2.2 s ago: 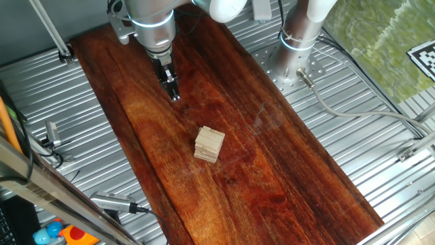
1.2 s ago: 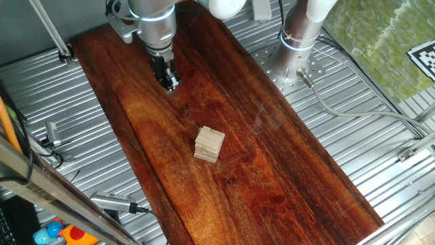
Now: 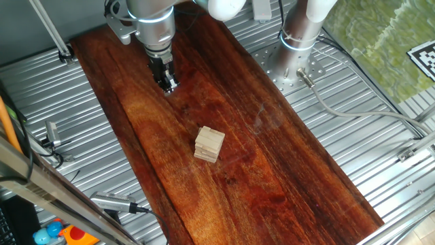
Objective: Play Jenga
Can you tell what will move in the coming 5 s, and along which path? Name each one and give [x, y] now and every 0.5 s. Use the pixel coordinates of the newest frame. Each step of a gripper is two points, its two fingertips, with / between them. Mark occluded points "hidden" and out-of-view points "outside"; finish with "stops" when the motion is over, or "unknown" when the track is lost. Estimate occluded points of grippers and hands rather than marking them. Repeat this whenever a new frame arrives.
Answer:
gripper: [167, 93]/[167, 93] [166, 93]/[166, 93] [166, 94]/[166, 94] [166, 94]/[166, 94] [167, 99]/[167, 99] [168, 104]/[168, 104] [170, 109]/[170, 109] [171, 112]/[171, 112] [172, 116]/[172, 116] stops

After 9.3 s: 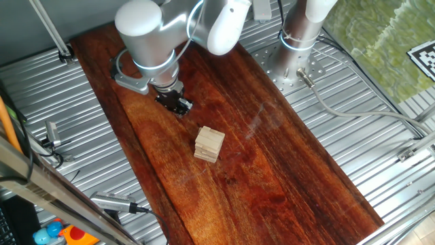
gripper: [180, 115]/[180, 115] [180, 115]/[180, 115] [180, 115]/[180, 115] [180, 115]/[180, 115] [180, 115]/[180, 115] [184, 114]/[184, 114] [194, 110]/[194, 110] [201, 112]/[201, 112] [204, 114]/[201, 113] [209, 120]/[198, 116] [210, 122]/[200, 118]

